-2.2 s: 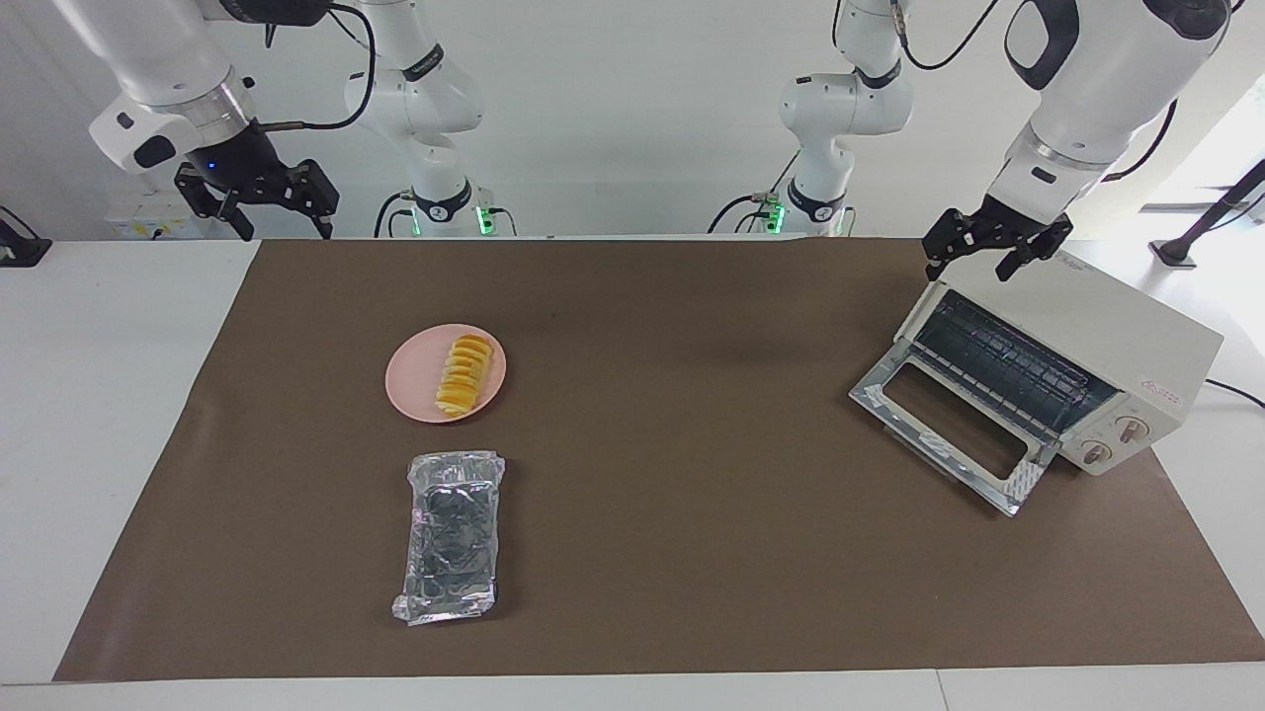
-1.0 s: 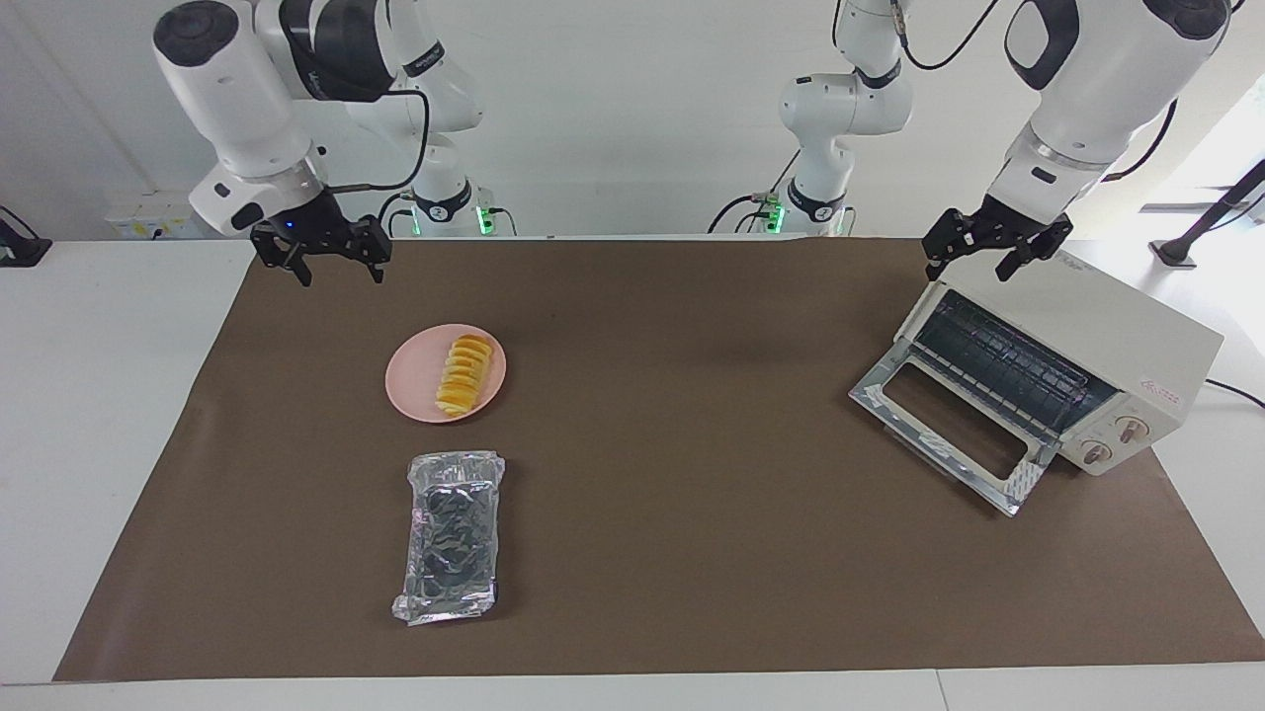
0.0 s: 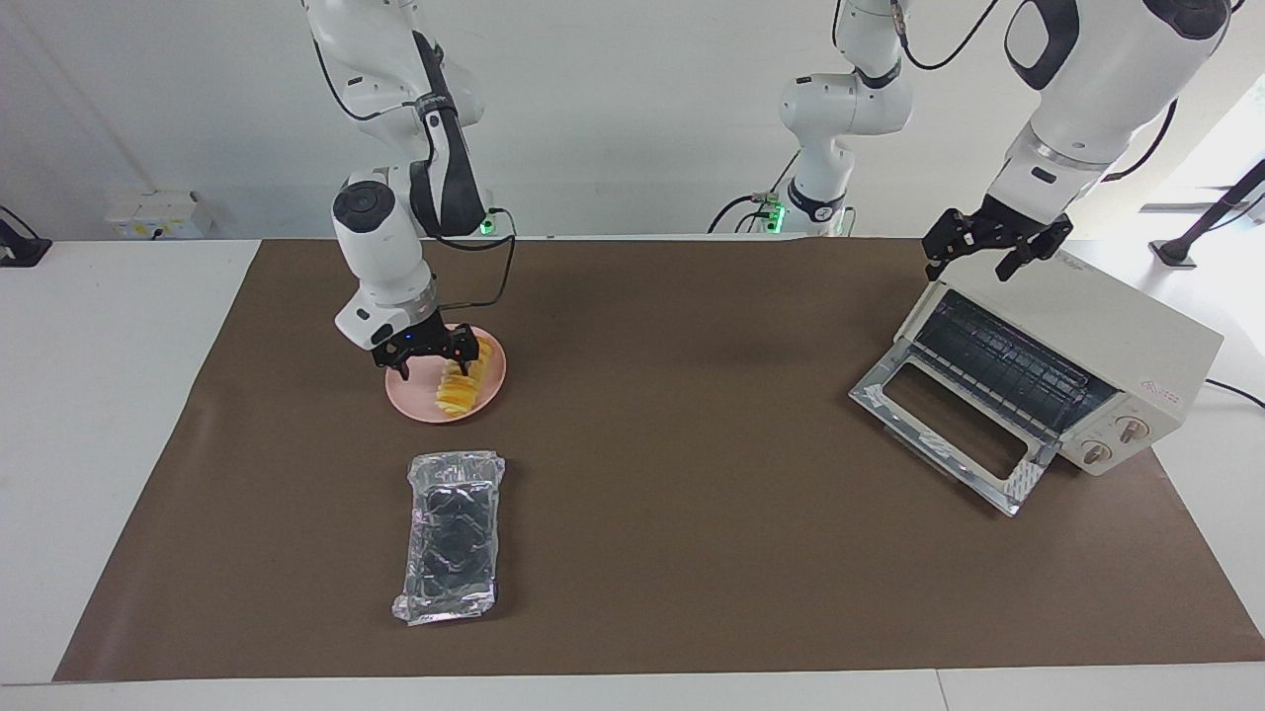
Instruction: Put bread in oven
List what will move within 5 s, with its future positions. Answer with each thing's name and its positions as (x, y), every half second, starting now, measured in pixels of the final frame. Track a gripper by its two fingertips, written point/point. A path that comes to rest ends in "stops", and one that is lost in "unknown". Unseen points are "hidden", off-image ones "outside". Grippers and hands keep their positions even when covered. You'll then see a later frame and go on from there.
sliced yellow bread: (465, 373) (465, 373) (465, 373) (465, 373) (465, 375) (464, 378) (449, 392) (427, 435) (436, 489) (448, 514) (458, 540)
robot's right gripper: (407, 377)/(462, 373) (417, 375)/(470, 370) (427, 374)/(480, 368) (432, 374)/(484, 368) (459, 381)/(472, 379) (462, 381)/(469, 380) (448, 384)/(454, 383) (422, 426)/(429, 425) (438, 497)/(445, 495) (453, 526)/(460, 524) (453, 538)/(468, 534)

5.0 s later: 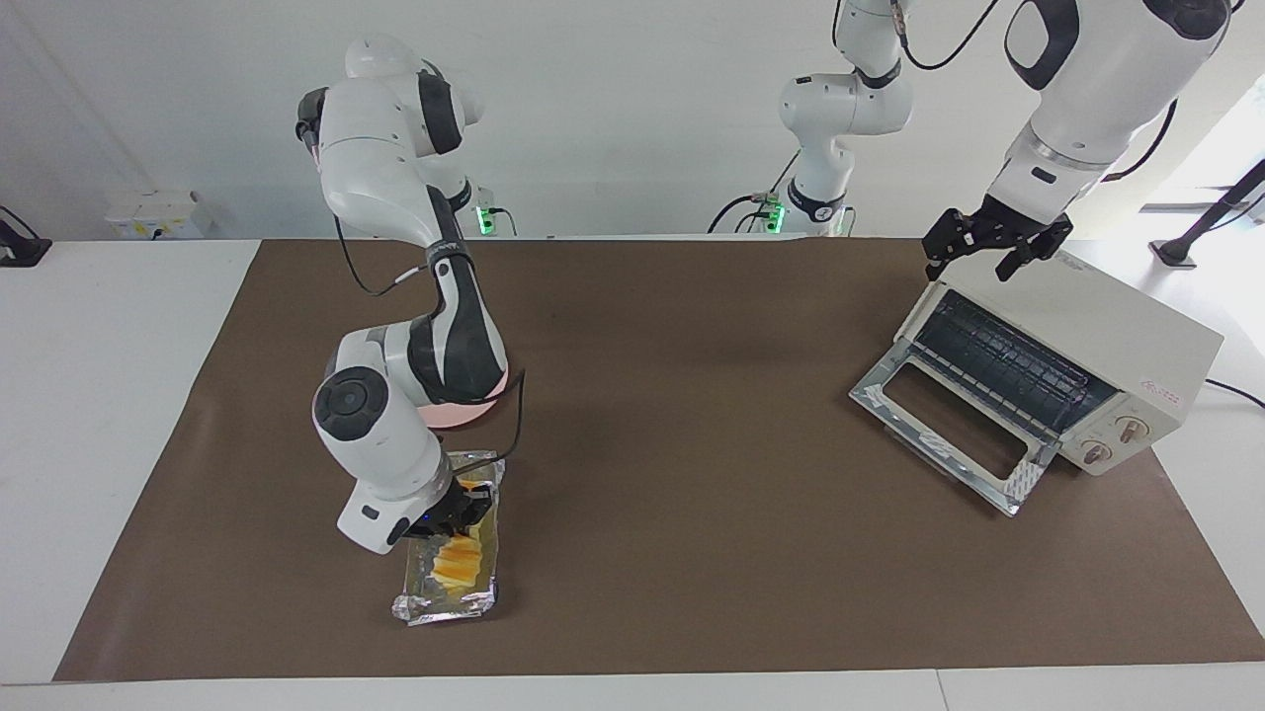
sliced yellow bread: (459, 539) (457, 543) (457, 543) (454, 542) (450, 541) (466, 526) (551, 475) (683, 413) (708, 398) (699, 402) (698, 403)
foil tray: (451, 535) (451, 535) (451, 535) (449, 534) (446, 534) (463, 521) (552, 468) (690, 403) (715, 391) (705, 395) (704, 395)
robot's right gripper: (454, 538)/(467, 534) (411, 531)/(473, 513) (361, 540)/(426, 526) (369, 548)/(421, 538) (404, 541)/(407, 541) (412, 530)/(414, 530) (503, 472)/(504, 472) (652, 392)/(653, 392) (679, 387)/(680, 387) (667, 393)/(674, 393) (635, 391)/(684, 386)

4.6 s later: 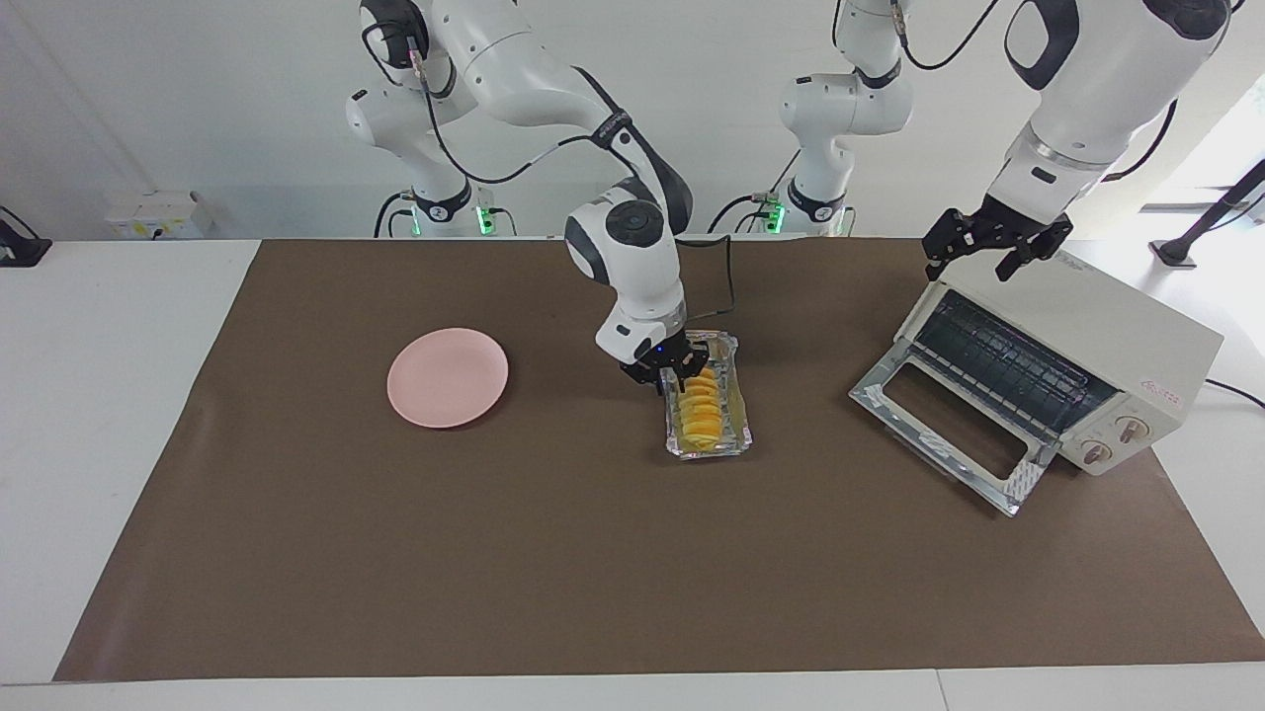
sliced yellow bread: (698, 403) (698, 403) (698, 403) (698, 403) (698, 403) (698, 403) (695, 406) (701, 410) (830, 418) (933, 405) (966, 392)
foil tray: (704, 395) (704, 395) (704, 395) (704, 395) (704, 395) (704, 395) (701, 396) (707, 401) (832, 407) (936, 396) (971, 385)
robot's left gripper: (936, 276)/(1001, 275) (936, 276)/(1001, 275) (880, 268)/(947, 271) (719, 298)/(782, 298) (639, 386)/(694, 387) (642, 395)/(684, 395) (649, 391)/(663, 390) (692, 398)/(693, 398) (840, 409)/(841, 408) (918, 406)/(919, 405) (935, 398)/(936, 397)
robot's right gripper: (661, 393)/(680, 391) (614, 389)/(669, 386) (477, 394)/(537, 392) (350, 369)/(415, 357) (305, 321)/(374, 307) (278, 250)/(347, 237) (264, 238)/(335, 227) stops

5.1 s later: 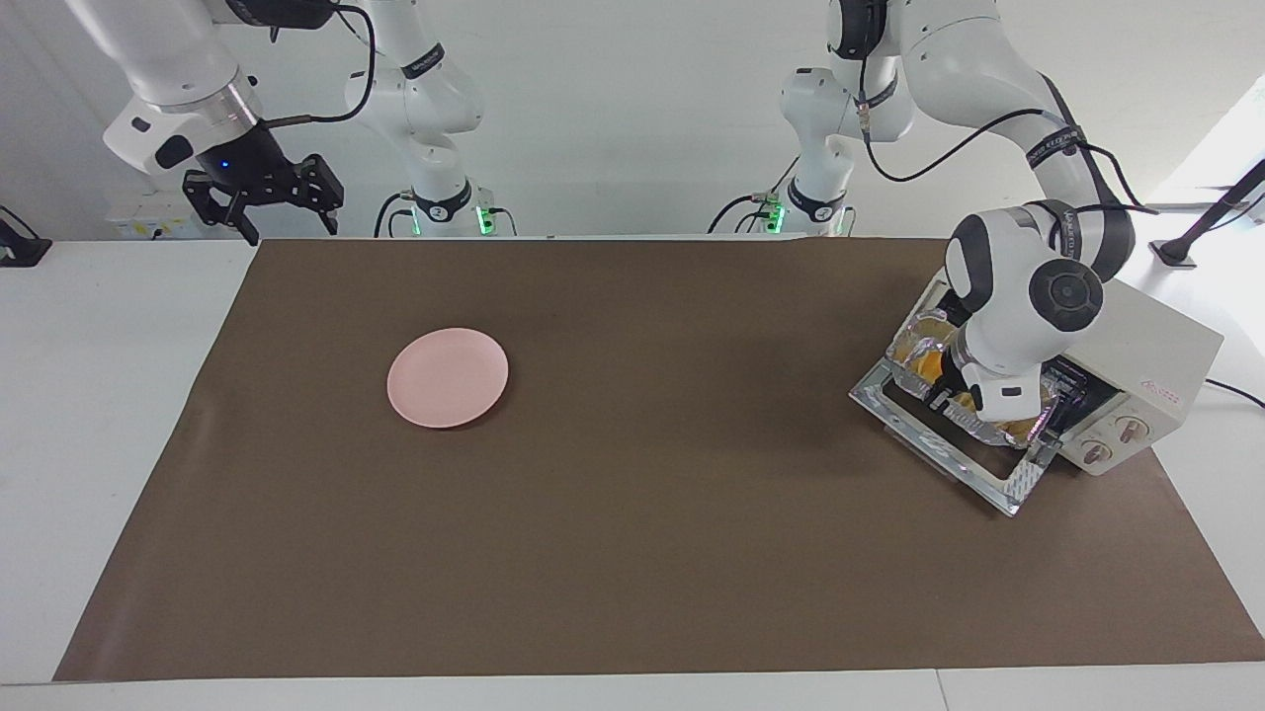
sliced yellow bread: (968, 389) (981, 384) (992, 378) (1000, 370) stops
foil tray: (974, 383) (987, 378) (997, 372) (1004, 366) stops
robot's left gripper: (936, 396)/(937, 395) (950, 392)/(950, 391) (967, 385)/(967, 384) (973, 376)/(973, 375) (982, 370)/(983, 368) (969, 385)/(998, 353) (968, 390)/(1011, 354) (1033, 355)/(1088, 335) (1025, 316)/(1087, 304) (979, 307)/(1044, 300) (962, 280)/(1028, 276)

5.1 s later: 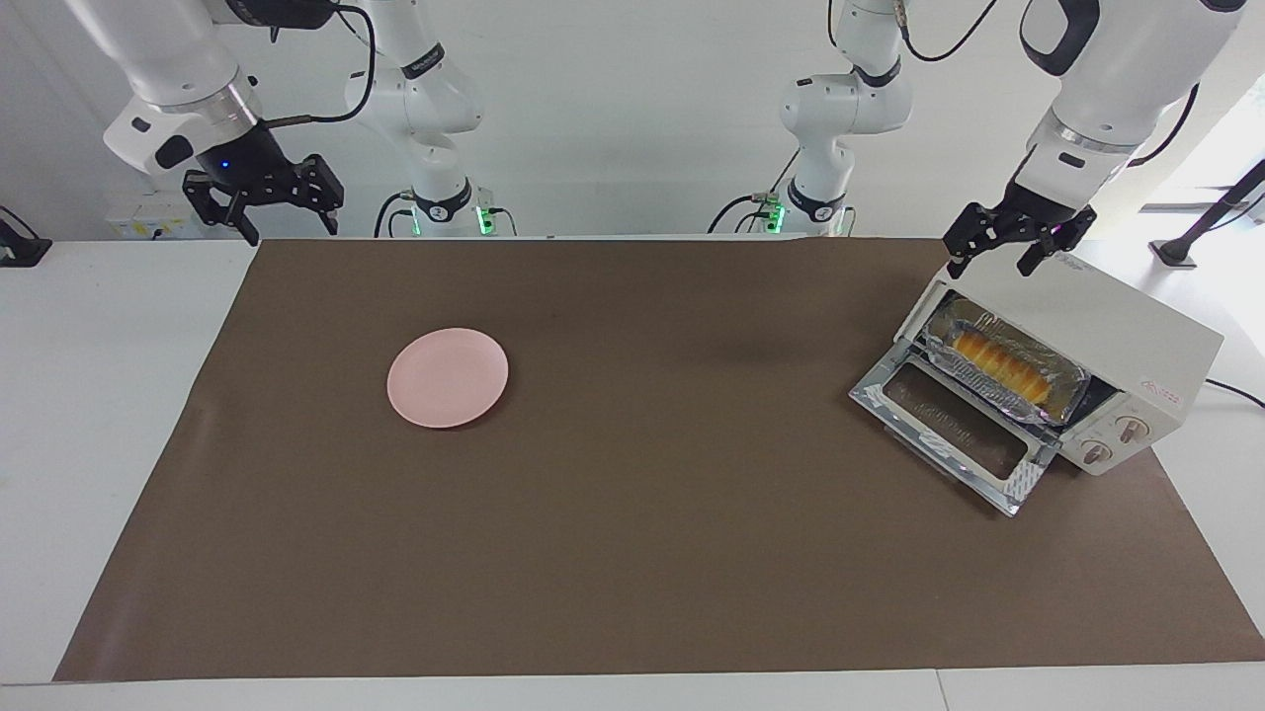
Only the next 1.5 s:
robot's left gripper: (958, 273)/(1024, 269) (946, 268)/(1011, 265) (938, 255)/(1003, 252) (936, 253)/(1000, 250)

